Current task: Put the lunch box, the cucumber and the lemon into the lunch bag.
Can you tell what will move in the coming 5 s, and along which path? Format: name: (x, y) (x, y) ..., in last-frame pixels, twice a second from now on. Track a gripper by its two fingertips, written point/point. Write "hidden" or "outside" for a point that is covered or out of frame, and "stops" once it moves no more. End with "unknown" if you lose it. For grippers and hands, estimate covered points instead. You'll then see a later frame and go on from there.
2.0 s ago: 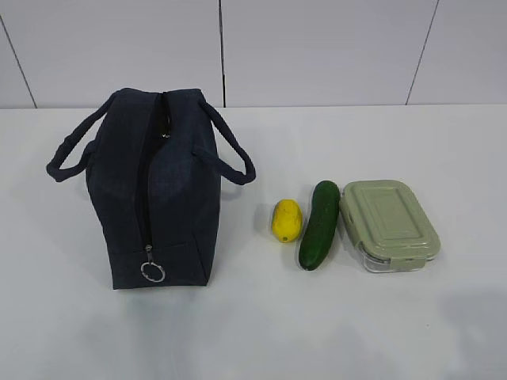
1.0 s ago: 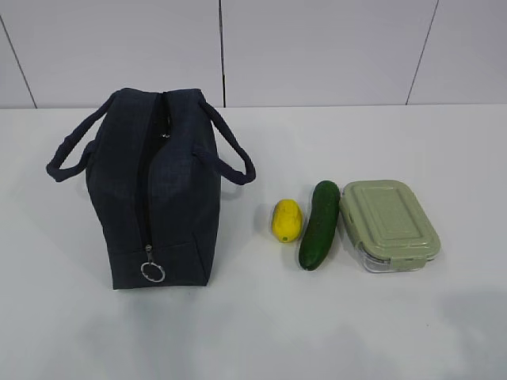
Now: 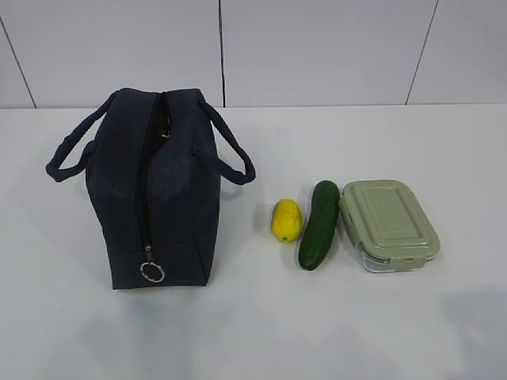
robot's right gripper: outside outside outside outside outside (393, 309)/(406, 314) (357, 200)/(371, 213) (422, 177)/(438, 191) (432, 186)/(450, 199) (424, 214)/(445, 224) (416, 209)/(436, 219)

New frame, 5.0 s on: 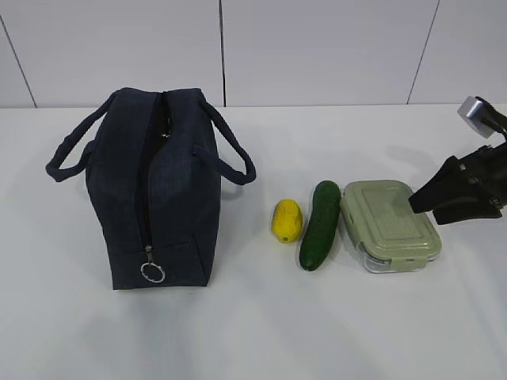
navy lunch bag: (153, 188) (153, 188) (153, 188) (153, 188) (153, 188) (153, 188) (153, 188) (153, 188) (153, 188) (148, 188) (131, 182)
green-lidded lunch box: (390, 226) (390, 226) (390, 226) (386, 226) (377, 226) stops
green cucumber: (320, 225) (320, 225) (320, 225) (318, 225) (312, 225) (308, 225) stops
robot's left gripper: outside outside outside outside outside outside outside outside (82, 130)/(100, 129) (87, 153)/(105, 153) (75, 138)/(76, 138)
robot's right gripper: (415, 210)/(435, 220) (405, 226)/(425, 238) (395, 224)/(413, 238) (390, 224)/(406, 241) (391, 223)/(401, 235) stops

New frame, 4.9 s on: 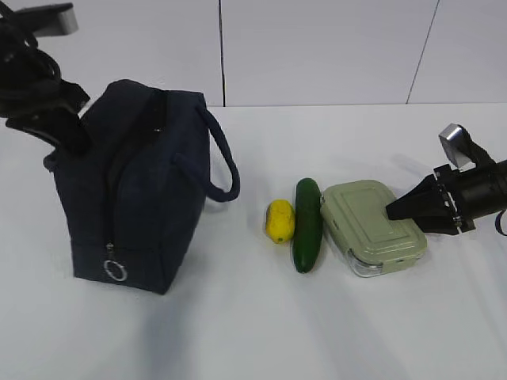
navy lunch bag: (135, 185) (109, 165) (114, 171) (113, 172) (113, 172) (113, 172) (113, 172) (116, 173) (112, 177) (122, 183) (125, 190)
green-lidded lunch box: (374, 227) (374, 227) (371, 222) (370, 211) (369, 174) (327, 143) (261, 107) (210, 112) (201, 154) (184, 163) (171, 179)
robot's left gripper: (83, 150)/(85, 151) (73, 122)/(75, 123) (80, 128)/(81, 129) (81, 130)/(82, 130) (81, 130)/(82, 131) (80, 130)/(82, 131) (80, 131)/(82, 131) (95, 131)/(97, 131) (114, 130)/(116, 130) (127, 130)/(129, 130) (154, 149)/(156, 149)
robot's right gripper: (391, 222)/(400, 233) (390, 221)/(399, 232) (388, 214)/(397, 226) (387, 203)/(396, 216) (388, 164)/(397, 178) (348, 135)/(357, 151) (275, 94)/(286, 111) (228, 95)/(240, 113) (217, 141)/(229, 157) (193, 151)/(204, 167) (168, 168)/(182, 181)

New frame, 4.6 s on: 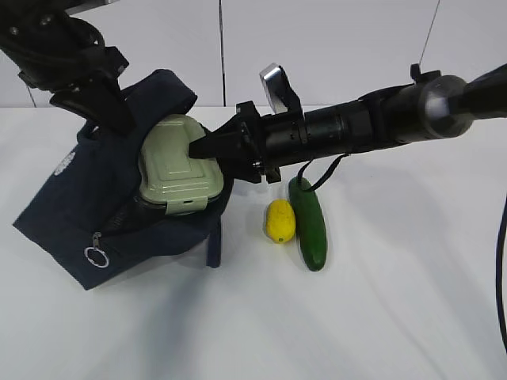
navy lunch bag: (124, 184) (126, 191) (128, 196) stops
green-lidded lunch box: (181, 165) (169, 183) (155, 198) (147, 202) stops
green cucumber: (309, 223) (309, 223) (309, 223) (309, 223) (309, 223) (309, 223) (308, 224) (307, 210) (278, 196) (227, 192) hidden
robot's left gripper: (128, 131)/(129, 131) (159, 151)/(161, 151) (161, 152)/(162, 152) (164, 161)/(166, 161) (164, 161)/(166, 161) (164, 161)/(166, 161) (164, 161)/(166, 161) (164, 161)/(165, 161) (164, 161)/(165, 161) (168, 161)/(169, 161) (169, 160)/(170, 160)
robot's right gripper: (187, 154)/(197, 170) (167, 173)/(181, 184) (158, 193)/(176, 203) (186, 177)/(202, 191) (286, 147)/(302, 156) (312, 181)/(337, 180) (290, 215)/(316, 215) (294, 226)/(313, 226) (267, 178)/(284, 180) (209, 182)/(223, 193) (156, 160)/(168, 178)

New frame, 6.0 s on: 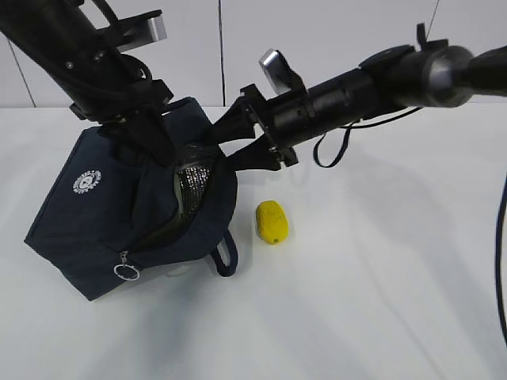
navy lunch bag: (131, 199) (131, 199) (131, 199) (131, 199) (131, 199) (132, 198) (135, 195) (135, 196) (135, 196) (135, 196) (144, 194)
green-lidded lunch box: (147, 204) (147, 204) (147, 204) (147, 204) (147, 204) (148, 203) (151, 200) (151, 200) (151, 200) (151, 200) (159, 199)
yellow lemon: (272, 222) (272, 222) (272, 222) (272, 218) (276, 196) (253, 177) (206, 169) (191, 178) (194, 175) (195, 181) (200, 177)
robot's left gripper: (169, 161)/(171, 161) (168, 161)/(169, 161) (167, 162)/(168, 162) (165, 163)/(167, 163) (165, 163)/(166, 163) (167, 151)/(168, 151) stops
robot's right gripper: (197, 147)/(217, 169) (282, 195)/(312, 197) (262, 220)/(293, 216) (254, 228)/(285, 227) (260, 227)/(277, 227) (258, 172)/(274, 172) (193, 173)/(208, 181) (182, 171)/(205, 184) (220, 175)/(243, 186) (222, 193)/(245, 204) (213, 205)/(223, 210)

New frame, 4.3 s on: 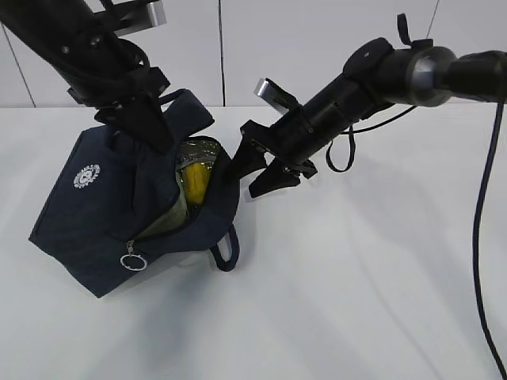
navy lunch bag: (135, 196) (135, 195) (154, 192) (211, 184) (287, 173) (283, 176) stops
green-lidded lunch box: (151, 200) (152, 200) (168, 197) (177, 195) hidden hidden hidden hidden hidden hidden hidden
yellow lemon: (195, 181) (195, 181) (206, 171) (244, 151) hidden (293, 126) (287, 127) stops
robot's left gripper: (167, 148)/(168, 148) (166, 148)/(167, 148) (170, 145)/(171, 145) (221, 138)/(222, 138) (281, 137)/(282, 136) (270, 149)/(290, 142) (238, 104)/(258, 96) (221, 7)/(239, 2) outside (183, 52)/(197, 59) (97, 128)/(111, 142)
robot's right gripper: (222, 185)/(245, 196) (213, 197)/(234, 210) (217, 207)/(218, 208) (273, 145)/(273, 146) (321, 120)/(322, 120) (310, 115)/(326, 122) (320, 34)/(340, 45) outside outside outside (454, 253)/(468, 229)

